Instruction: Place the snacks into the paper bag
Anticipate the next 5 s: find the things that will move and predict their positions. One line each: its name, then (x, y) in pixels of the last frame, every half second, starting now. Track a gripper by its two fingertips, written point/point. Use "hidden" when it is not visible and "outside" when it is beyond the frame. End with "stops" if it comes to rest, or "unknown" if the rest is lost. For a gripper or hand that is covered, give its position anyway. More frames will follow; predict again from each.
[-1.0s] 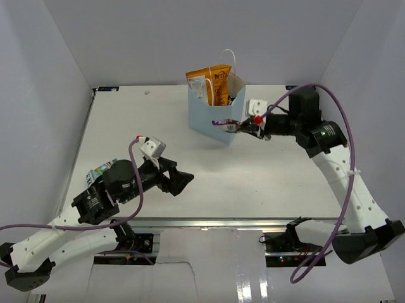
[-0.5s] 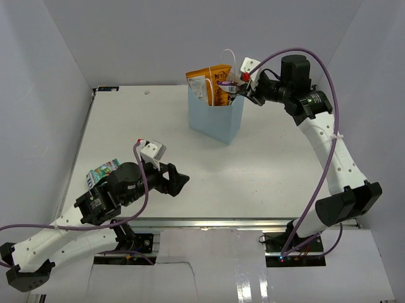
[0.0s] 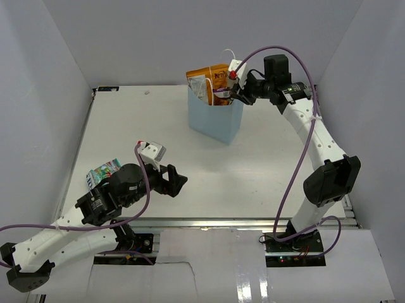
teal candy bag: (104, 175) (104, 175) (104, 175) (111, 178) (112, 179) (115, 178) (164, 162) (193, 192) (203, 201) (205, 200) (208, 195)
robot's left gripper: (169, 168)/(187, 177) (168, 169)/(187, 176) (145, 162)/(167, 161) (115, 166)/(133, 158) (105, 172)/(118, 165) (115, 169)/(115, 169) (165, 152)/(165, 152) (195, 186)/(195, 186) (208, 196)/(208, 196) (211, 190)/(211, 190) (207, 181)/(209, 188)
robot's right gripper: (232, 96)/(233, 92) (232, 99)/(240, 84) (247, 152)/(255, 137) (244, 176)/(250, 161) (244, 176)/(250, 160) (244, 176)/(250, 160) (246, 190)/(246, 167) (232, 190)/(222, 165) (217, 203)/(204, 181) (215, 204)/(206, 190) (215, 195)/(213, 191)

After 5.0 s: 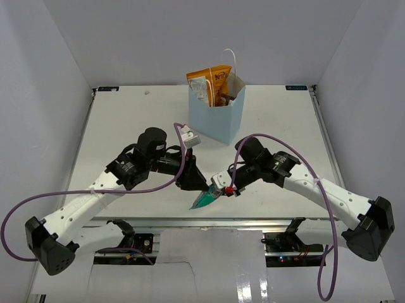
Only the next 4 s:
teal candy bag: (208, 197) (226, 117) (225, 73) (218, 84) (209, 97) (211, 100) (212, 102) stops
robot's left gripper: (207, 181)/(209, 188) (172, 154)/(186, 170) (168, 165)/(183, 178) (167, 162)/(183, 175) (168, 162)/(183, 175) (168, 162)/(183, 175) (167, 161)/(183, 174) stops
robot's right gripper: (215, 195)/(213, 191) (231, 133)/(231, 128) (226, 73)/(229, 69) (213, 92)/(215, 89) (211, 107)/(217, 99) (213, 81)/(220, 72) (208, 66)/(218, 61) (211, 85)/(217, 81) (224, 80)/(242, 67)

